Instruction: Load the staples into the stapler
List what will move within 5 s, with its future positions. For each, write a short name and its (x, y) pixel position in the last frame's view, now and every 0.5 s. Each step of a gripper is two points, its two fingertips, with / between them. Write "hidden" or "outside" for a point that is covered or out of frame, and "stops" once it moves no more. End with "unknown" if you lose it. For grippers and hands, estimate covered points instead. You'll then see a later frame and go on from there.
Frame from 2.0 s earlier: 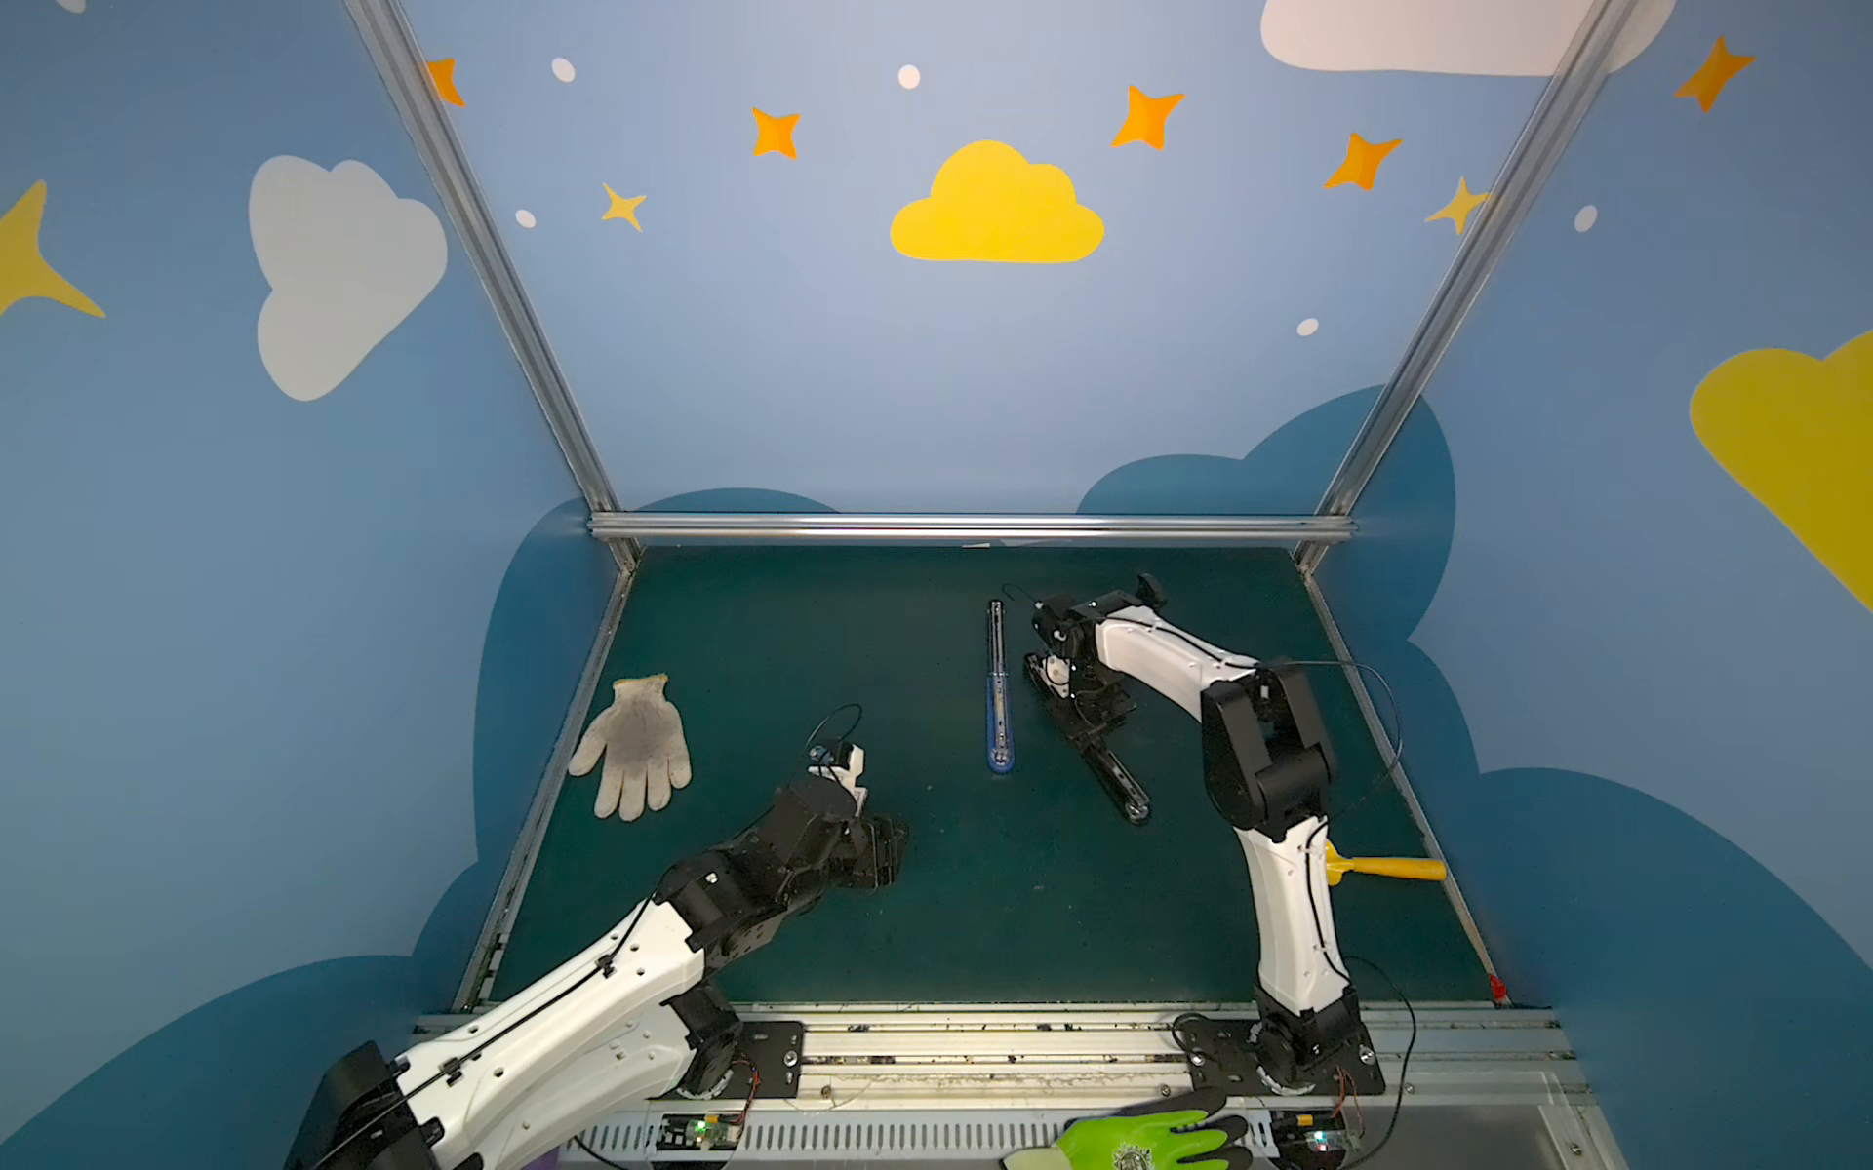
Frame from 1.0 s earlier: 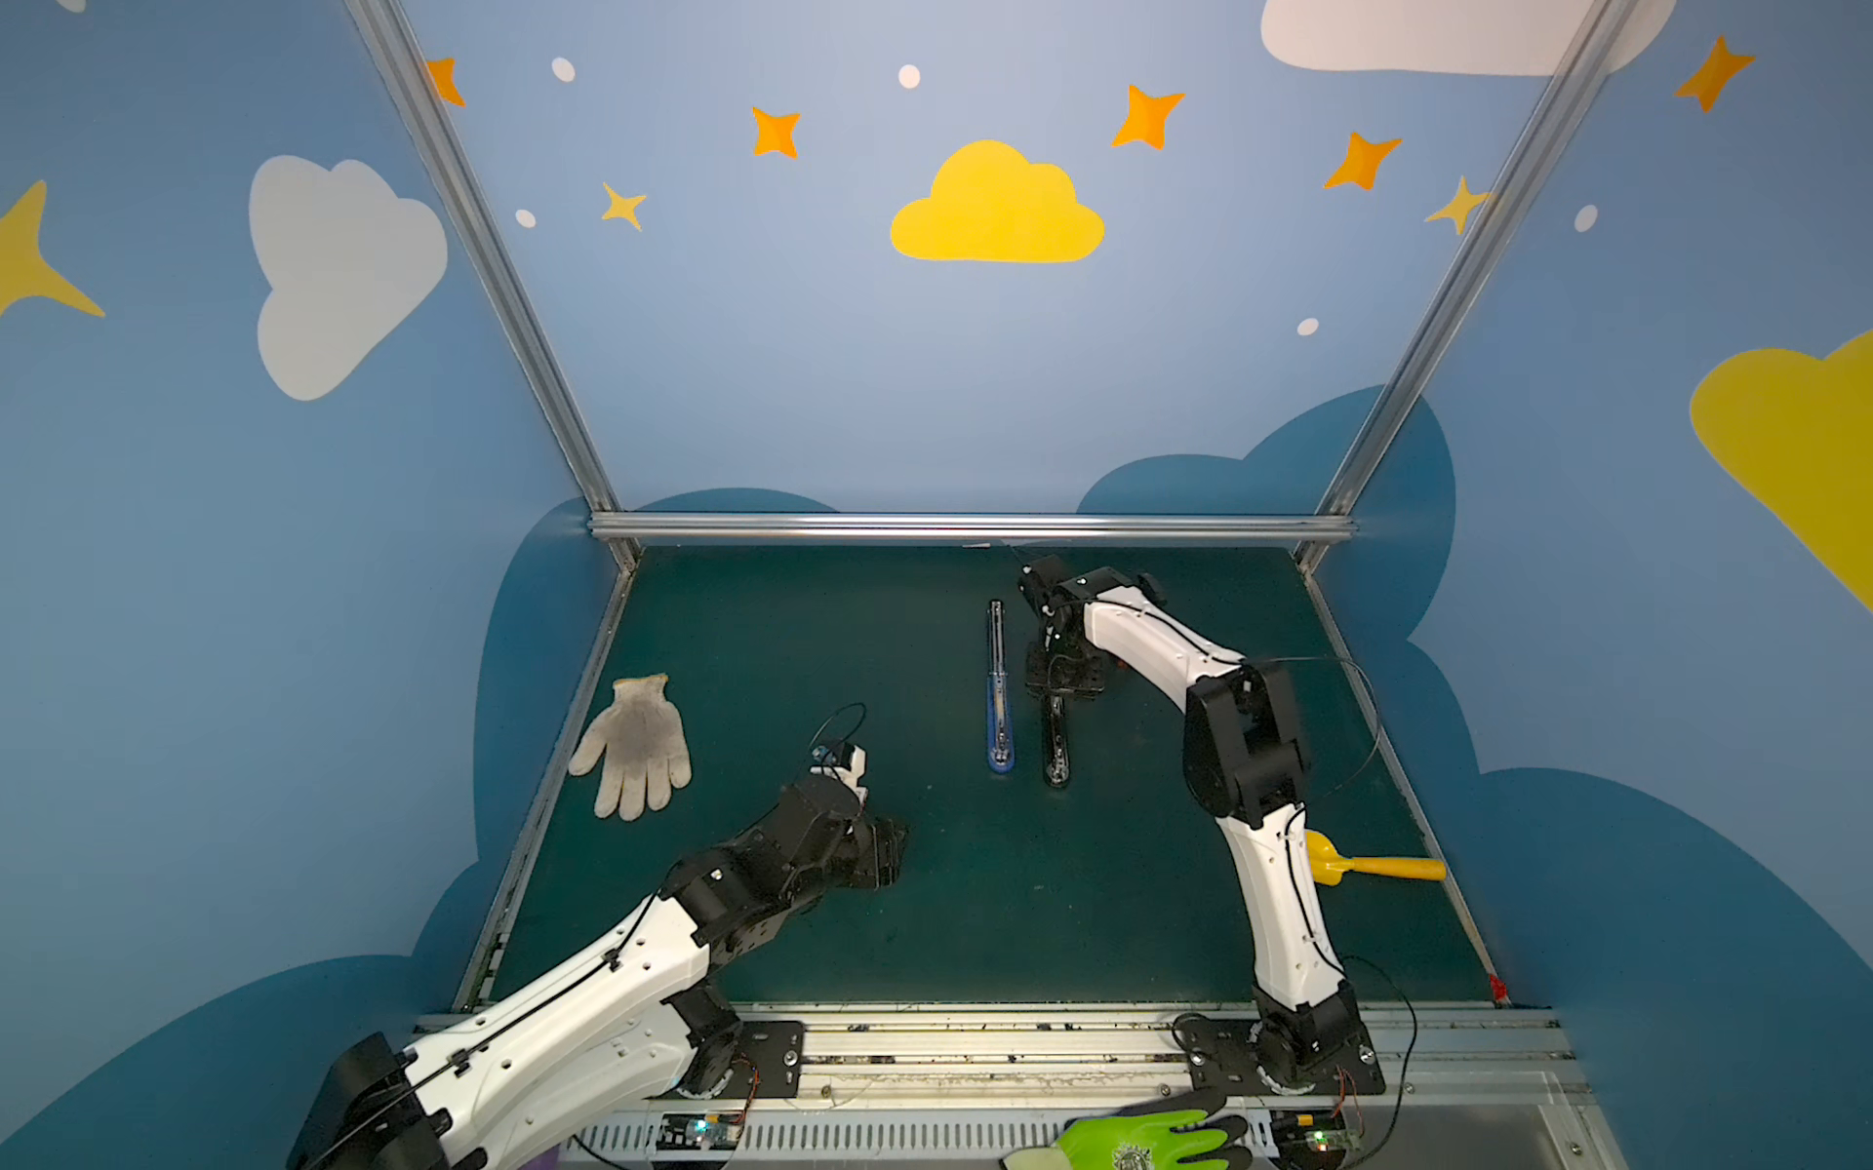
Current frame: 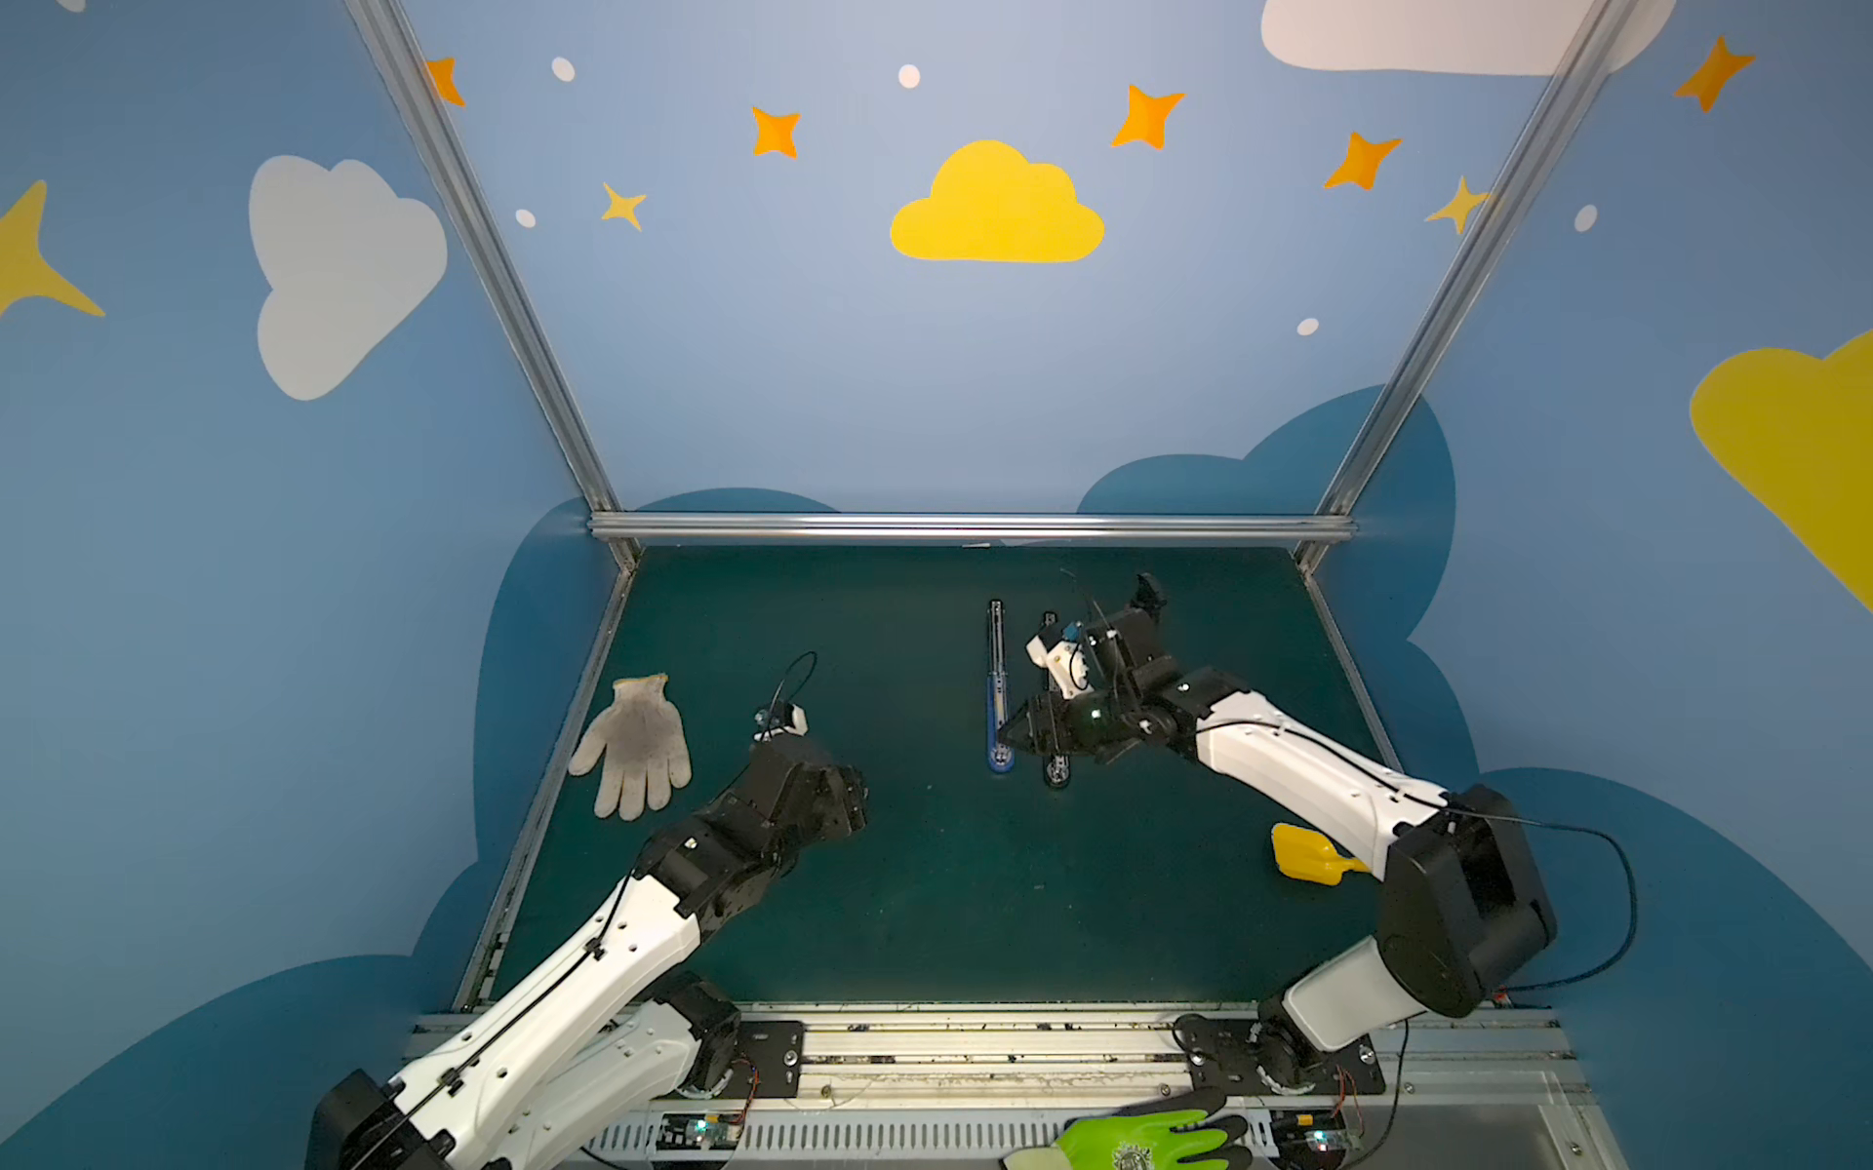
right gripper: (1004, 743)/(1001, 728) (985, 766)/(982, 752) (966, 789)/(963, 776) (948, 806)/(945, 794) (930, 800)/(927, 787) stops

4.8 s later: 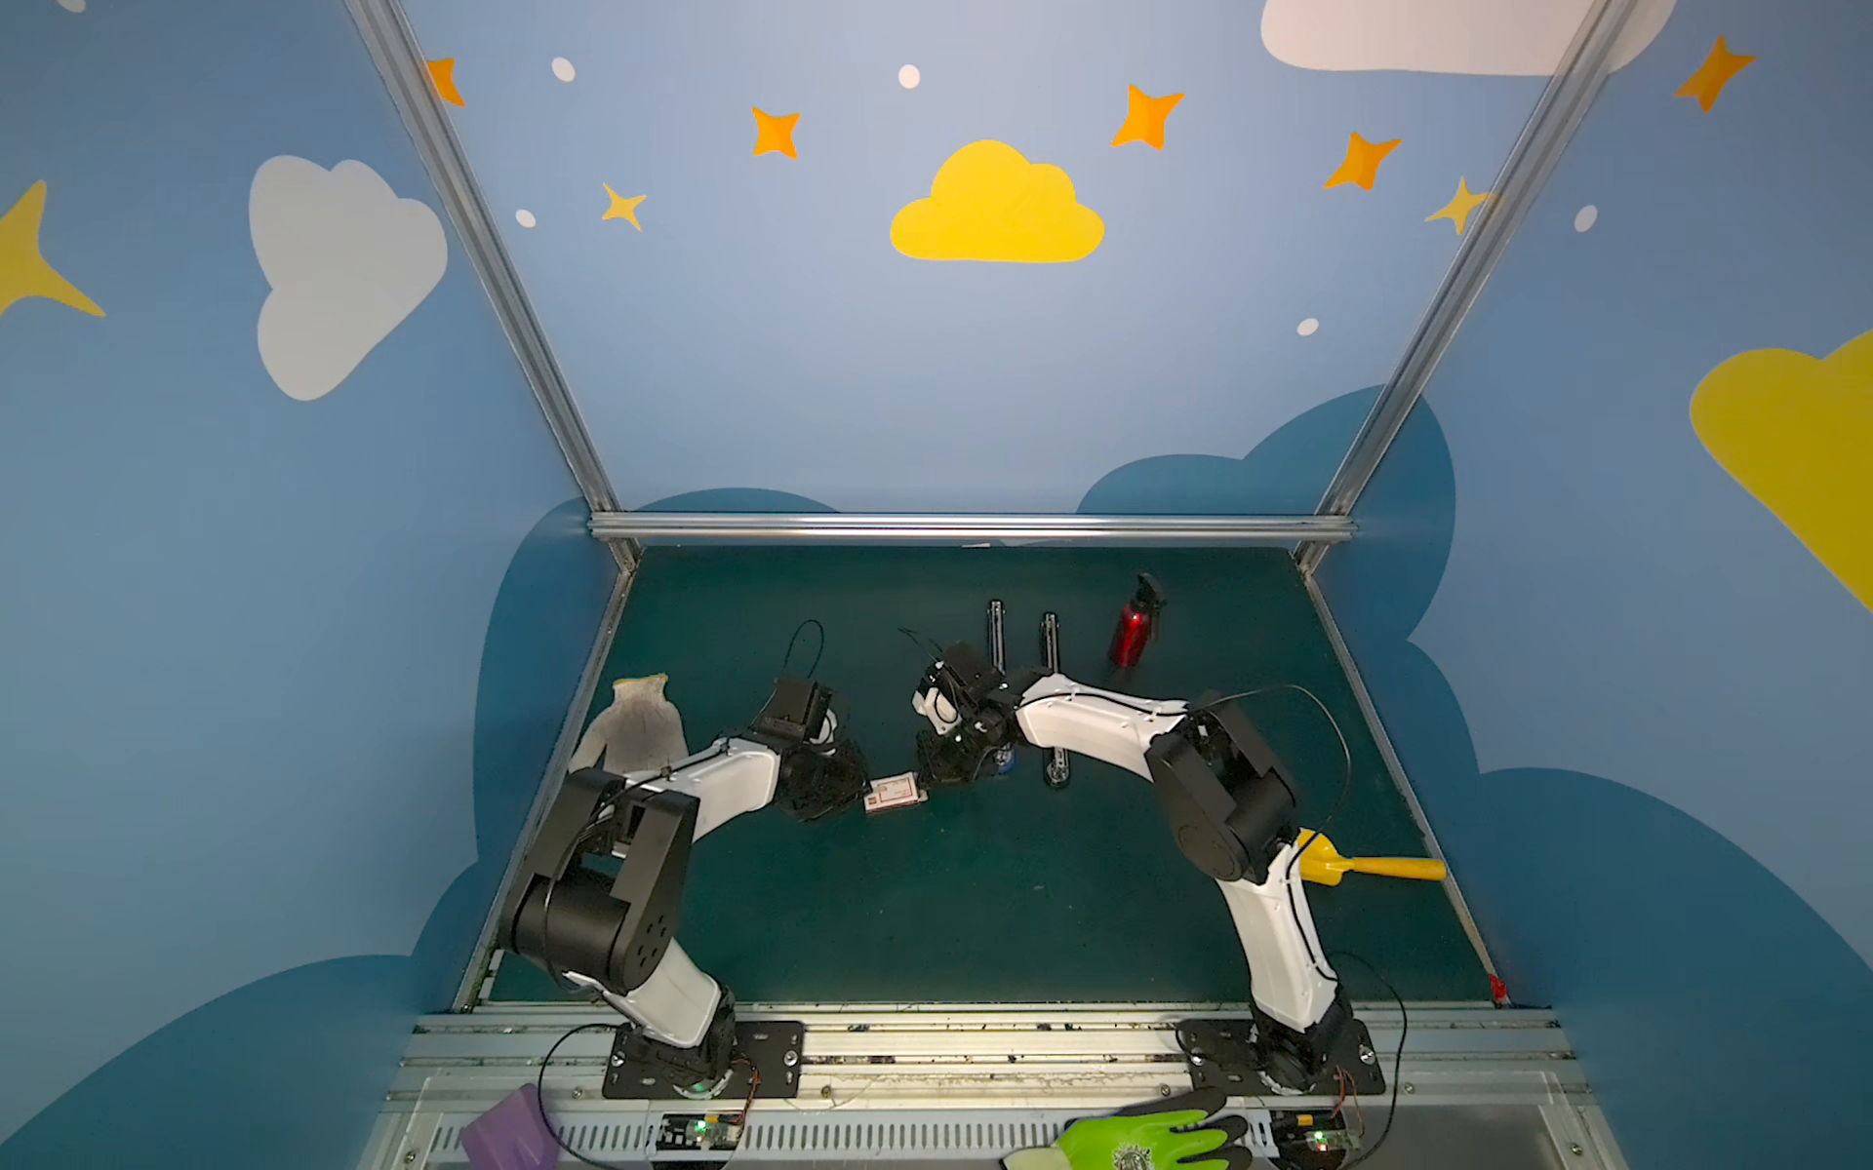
left gripper: (863, 804)/(869, 784) (869, 798)/(875, 776) (873, 797)/(880, 776) (880, 818)/(886, 796) stops
right gripper: (925, 787)/(919, 775) (928, 799)/(922, 787) (935, 804)/(930, 792) (944, 799)/(941, 787) (941, 799)/(938, 787) (938, 799)/(935, 787) (940, 799)/(937, 788) (947, 801)/(944, 789) (955, 797)/(952, 785) stops

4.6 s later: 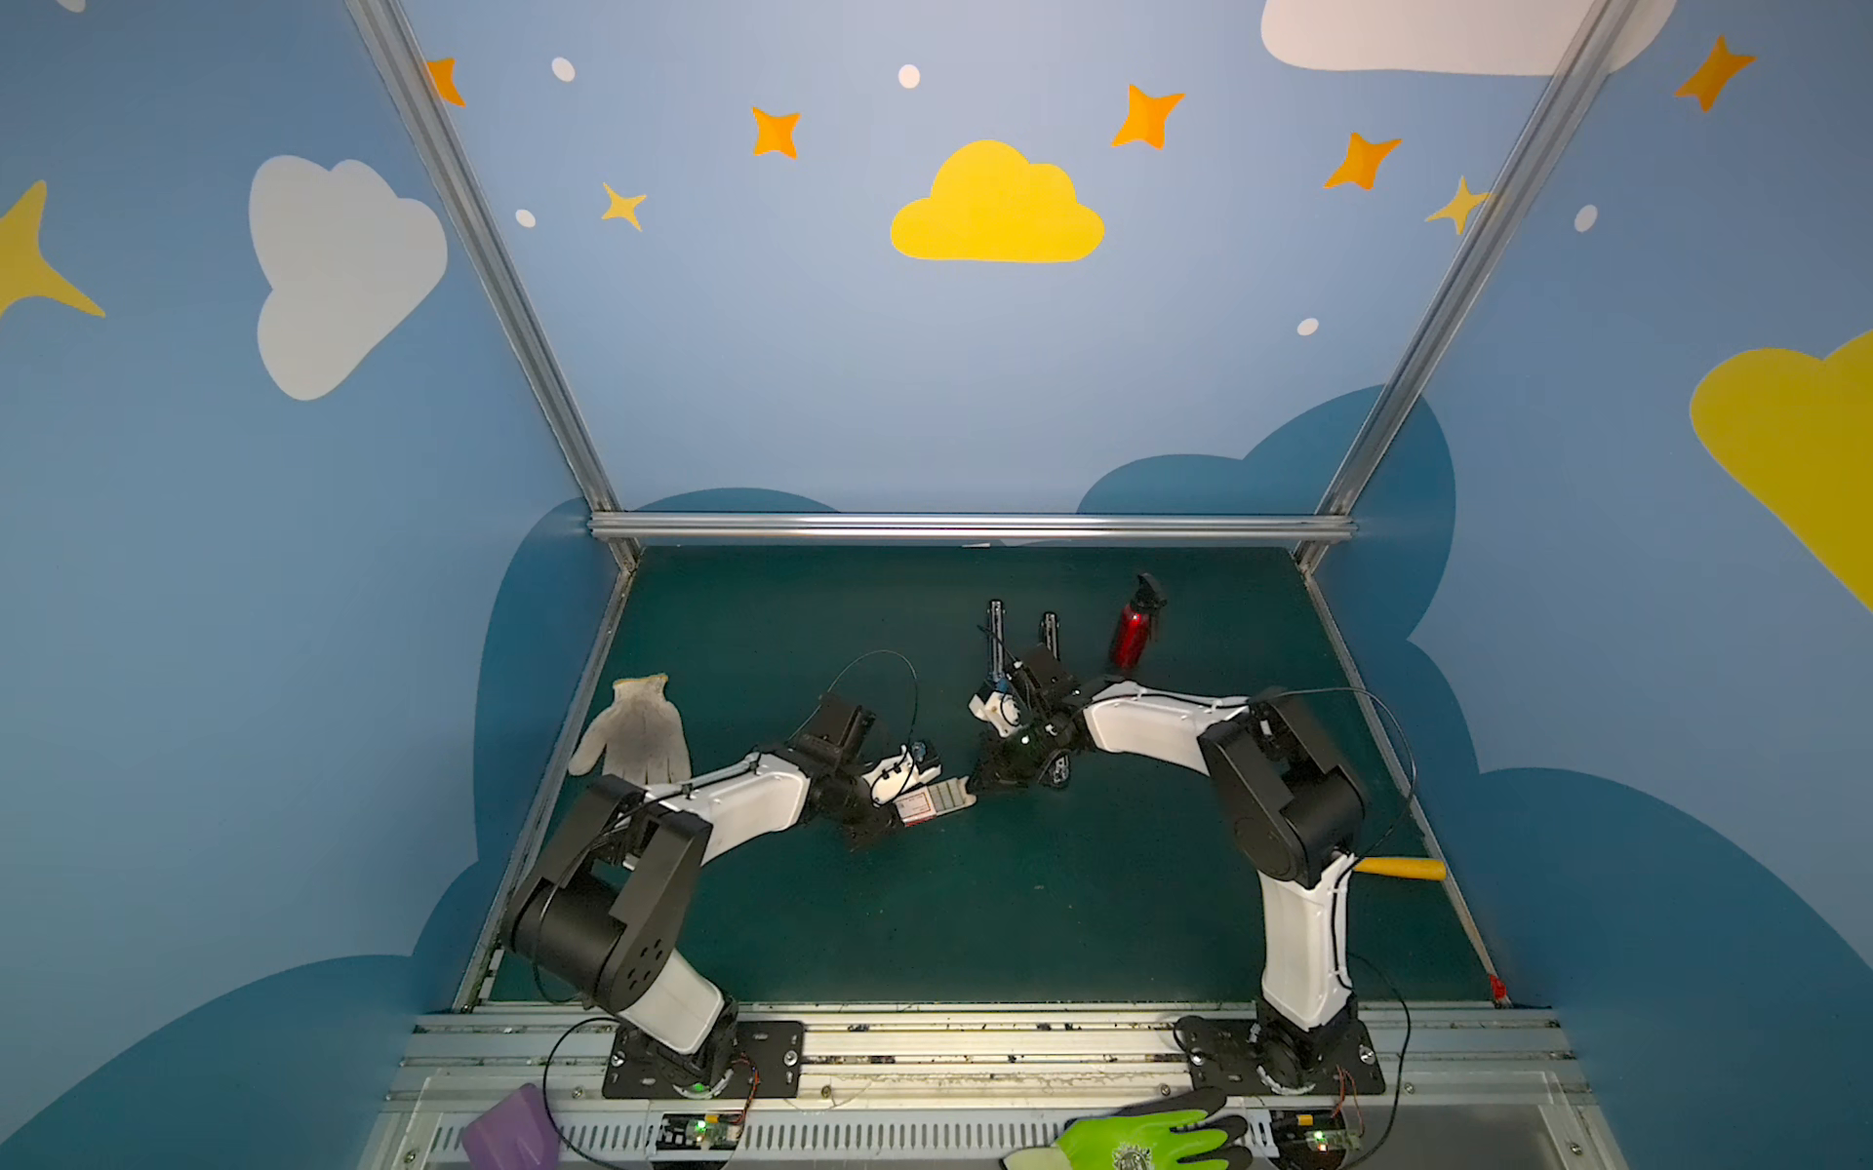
small white staple box: (931, 801) (922, 799) (913, 798) (904, 796) (899, 801) (893, 806) (886, 810) stops
silver staple strip: (951, 796) (943, 796) (936, 796) (928, 796) (924, 797) (919, 802) (911, 812) (903, 822) stops
left gripper: (904, 825)/(893, 799) (890, 822)/(883, 796) (875, 819)/(873, 793) (860, 816)/(863, 790) (849, 811)/(858, 786) (844, 809)/(855, 785) (847, 813)/(856, 787) (850, 817)/(857, 789) (858, 821)/(865, 795) (874, 827)/(883, 807) (889, 833)/(902, 820)
right gripper: (975, 793)/(972, 781) (967, 795)/(964, 783) (959, 797)/(956, 785) (951, 799)/(948, 787) (947, 799)/(944, 787) (942, 804)/(939, 792) (934, 818)/(931, 806) (927, 831)/(924, 820) (933, 836)/(930, 825) (961, 829)/(958, 818) (990, 821)/(987, 811)

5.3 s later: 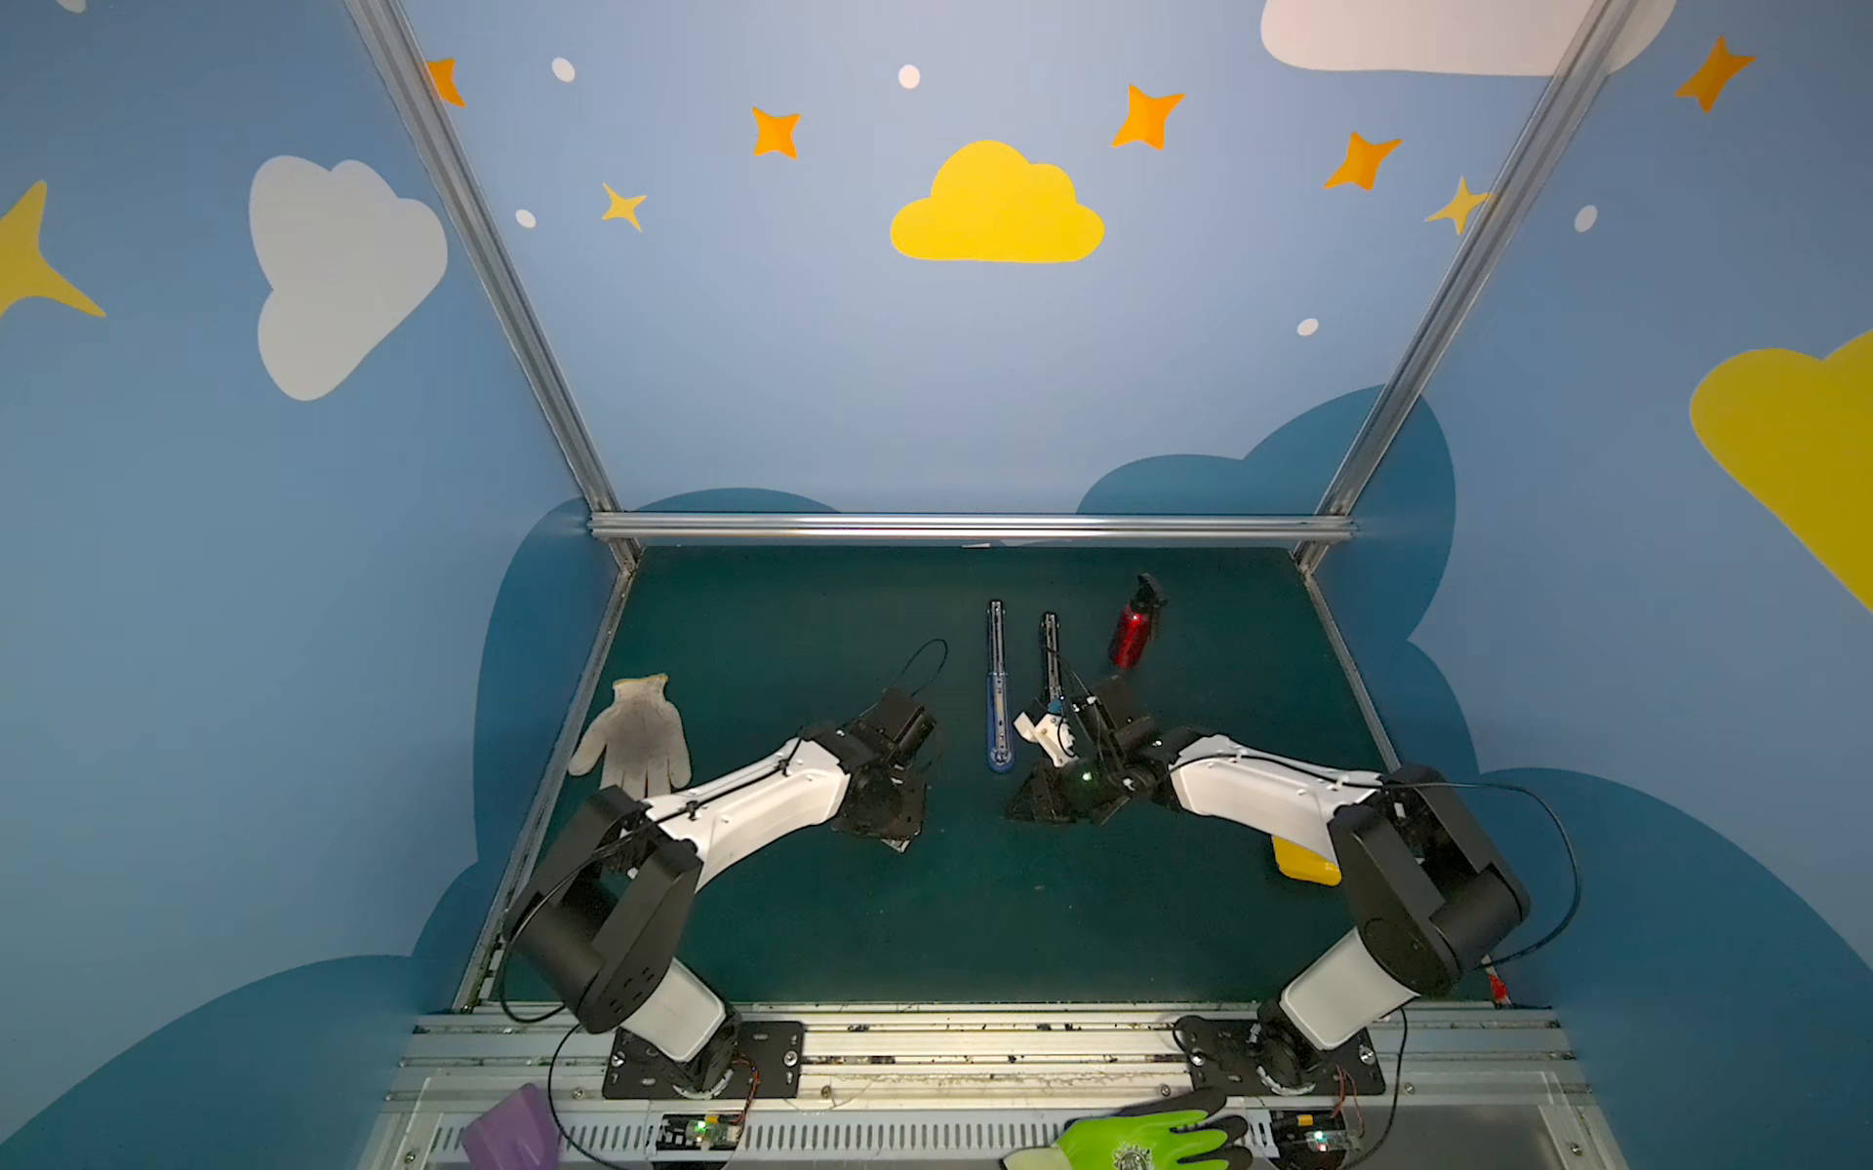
left gripper: (898, 837)/(913, 828) (897, 837)/(912, 828) (896, 837)/(911, 828) (895, 837)/(910, 828) (894, 839)/(909, 828) (893, 842)/(908, 828) (890, 842)/(904, 828) (890, 842)/(904, 828) (892, 840)/(906, 828) (895, 837)/(907, 828) (914, 786)/(919, 774)
right gripper: (1007, 816)/(1004, 807) (1010, 816)/(1007, 807) (1013, 816)/(1010, 807) (1016, 816)/(1013, 807) (1017, 817)/(1014, 809) (1018, 819)/(1015, 810) (1021, 819)/(1018, 810) (1021, 819)/(1018, 810) (1021, 819)/(1018, 810) (1021, 819)/(1018, 810) (1032, 779)/(1031, 766)

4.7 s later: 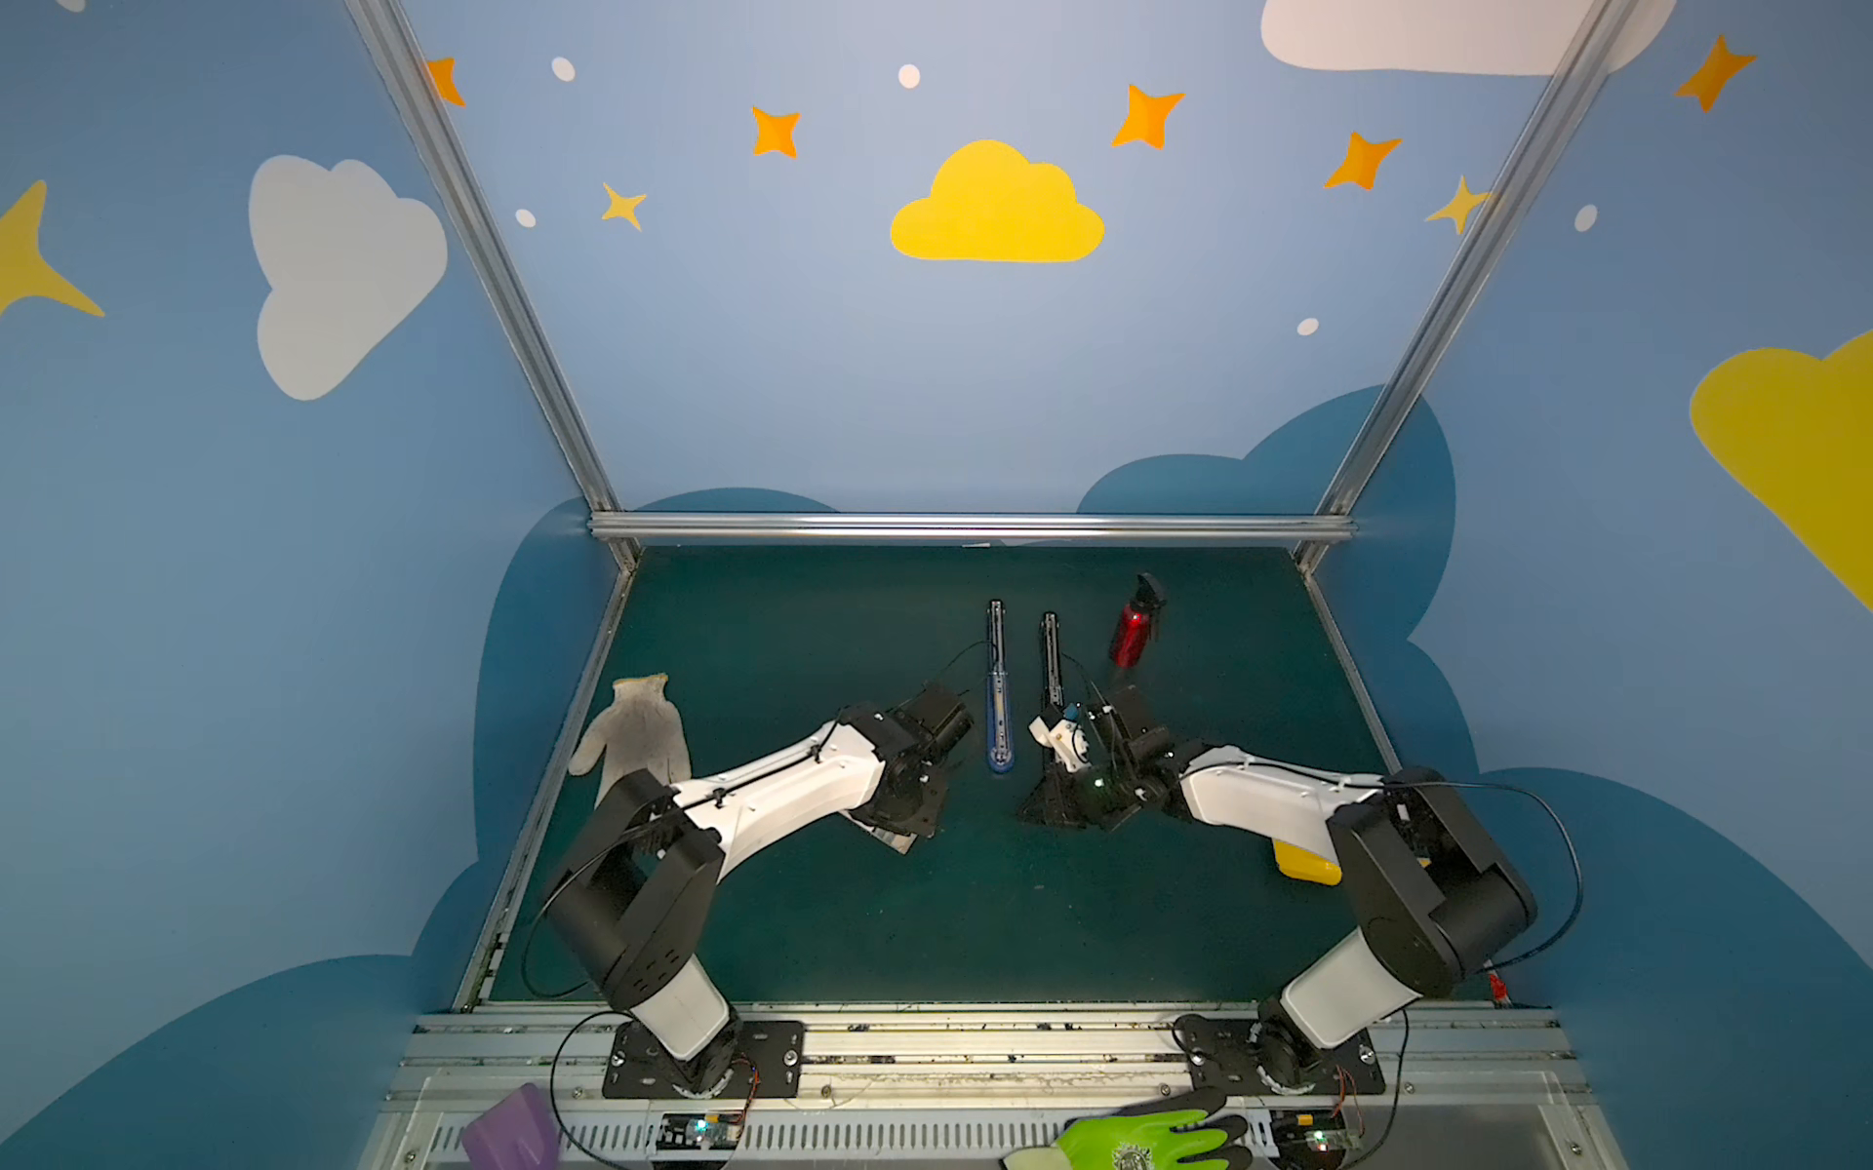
silver staple strip: hidden hidden hidden hidden (1018, 679) (1020, 680) (1021, 687) (1024, 692) (1028, 695) (1054, 701) (1093, 713)
left gripper: (898, 825)/(910, 816) (925, 760)/(925, 746) (957, 739)/(957, 725) (989, 718)/(989, 705) (1021, 696)/(1021, 684) (1023, 698)/(1023, 686) (1024, 701)/(1024, 689) (1025, 702)/(1025, 689) (1027, 702)/(1027, 686) (1008, 691)/(1008, 673) (993, 680)/(994, 661)
right gripper: (1021, 819)/(1018, 810) (1039, 752)/(1039, 737) (1040, 725)/(1040, 711) (1041, 699)/(1041, 684) (1042, 673)/(1042, 658) (1022, 677)/(1022, 660) (1017, 680)/(1017, 666) (1019, 682)/(1019, 671) (1025, 682)/(1025, 672) (1051, 686)/(1051, 677) (1090, 699)/(1090, 690)

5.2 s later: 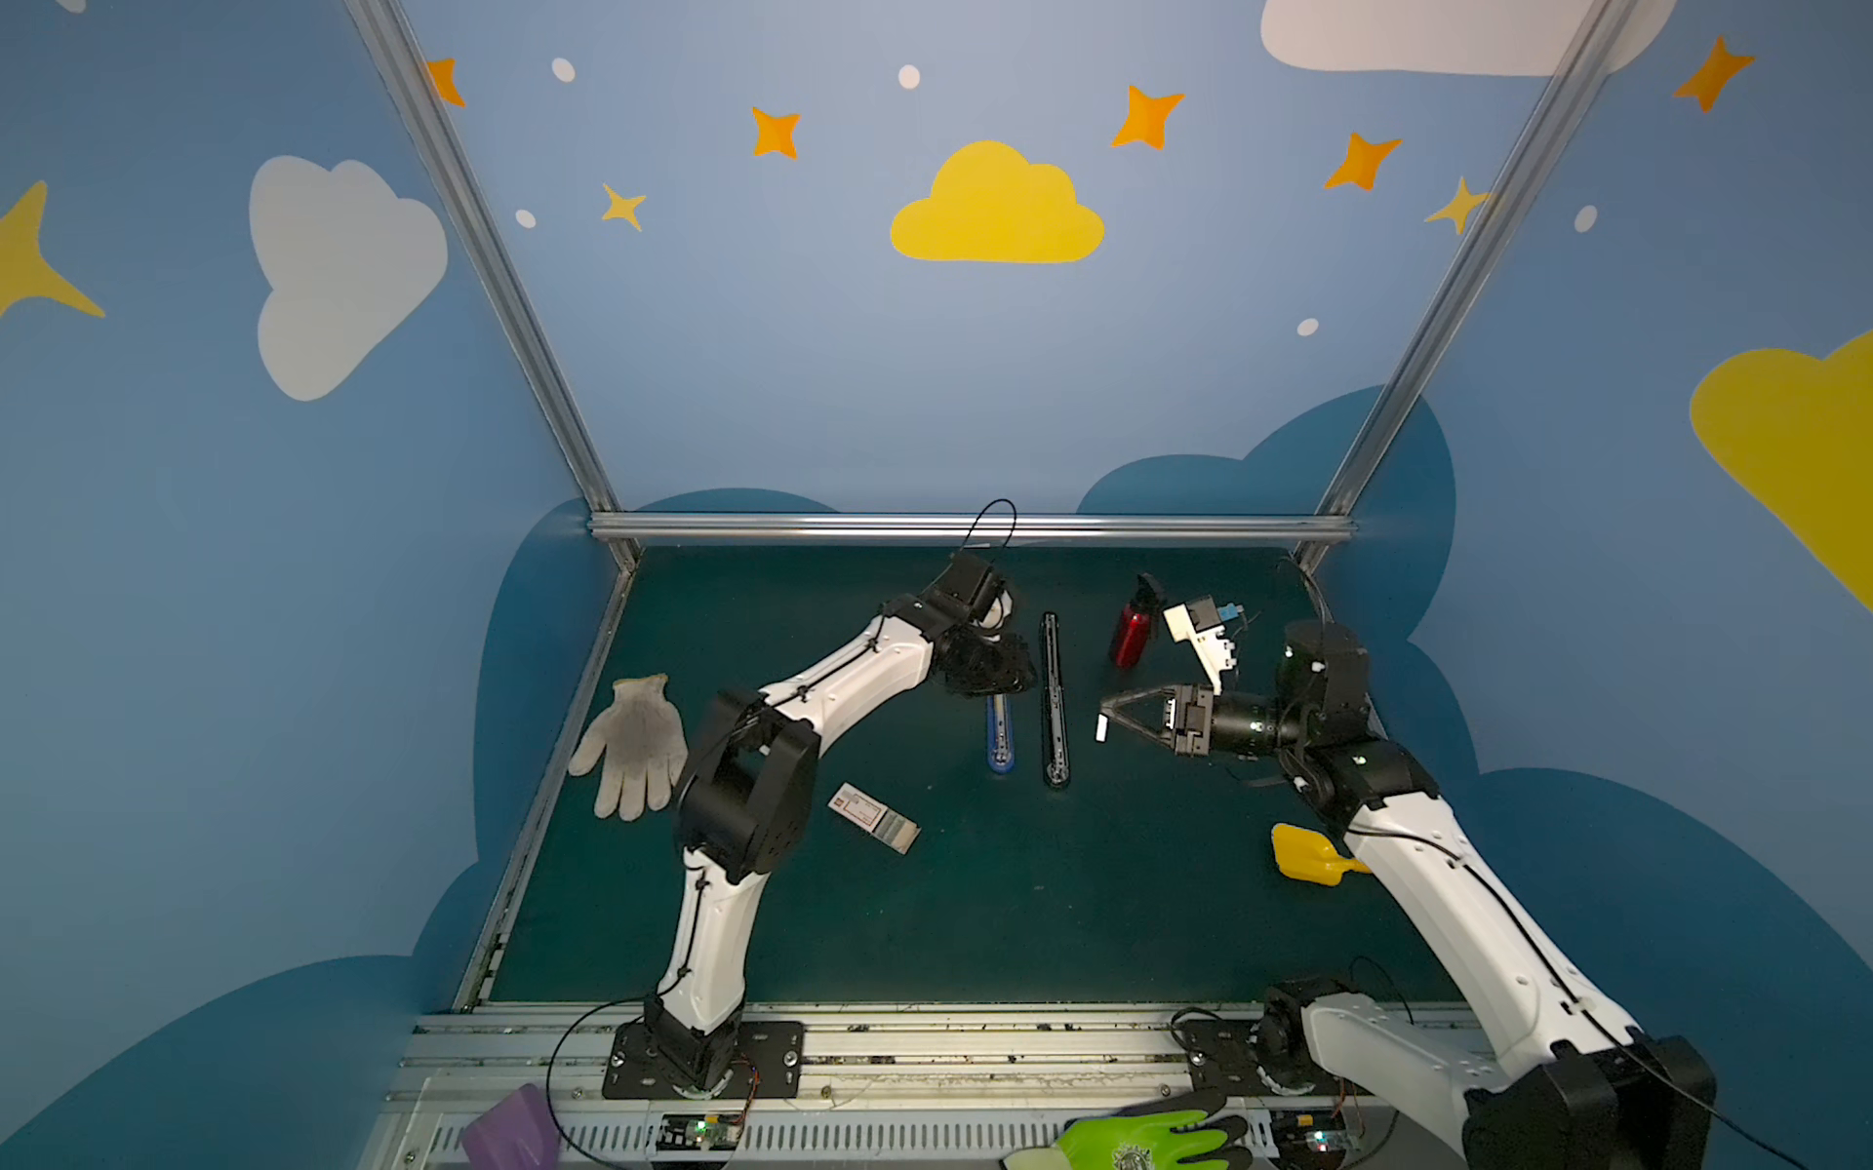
black stapler: (1054, 699) (1054, 699) (1046, 702) (1012, 706) (971, 714) (1001, 723) (1011, 732) stops
blue stapler: (998, 690) (998, 690) (997, 690) (986, 690) (942, 687) stops
silver staple strip: (1103, 725) (1116, 730) (1118, 731) (1118, 725) (1115, 725) (1116, 725) (1106, 725) (1077, 718) (1057, 705) hidden hidden
left gripper: (1021, 690)/(1027, 673) (1039, 698)/(1061, 695) (1037, 711)/(1057, 711) (1003, 714)/(1024, 714) (959, 723)/(982, 723) (993, 742)/(1016, 739) (979, 768)/(1005, 759) (930, 795)/(956, 782) (931, 816)/(956, 802) (924, 814)/(943, 794) (916, 812)/(929, 787)
right gripper: (1100, 711)/(1100, 702) (1115, 716)/(1115, 707) (1118, 716)/(1118, 707) (1118, 711)/(1118, 702) (1115, 711)/(1115, 702) (1116, 711)/(1116, 702) (1106, 713)/(1106, 704) (1076, 708)/(1076, 700) (1050, 696)/(1050, 687) (1036, 704)/(1036, 694) (1023, 713)/(1023, 702)

